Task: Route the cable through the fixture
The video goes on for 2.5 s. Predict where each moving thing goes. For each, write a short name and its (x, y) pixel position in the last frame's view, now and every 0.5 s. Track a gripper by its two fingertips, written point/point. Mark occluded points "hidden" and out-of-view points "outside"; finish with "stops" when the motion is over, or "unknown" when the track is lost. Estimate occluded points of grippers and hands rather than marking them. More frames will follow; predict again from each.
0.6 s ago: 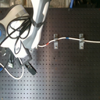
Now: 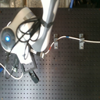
robot's right gripper: (26, 46)/(26, 45) (28, 47)/(28, 46) (28, 47)/(28, 45) (28, 46)/(28, 45) (28, 45)/(28, 44) (27, 44)/(27, 44)

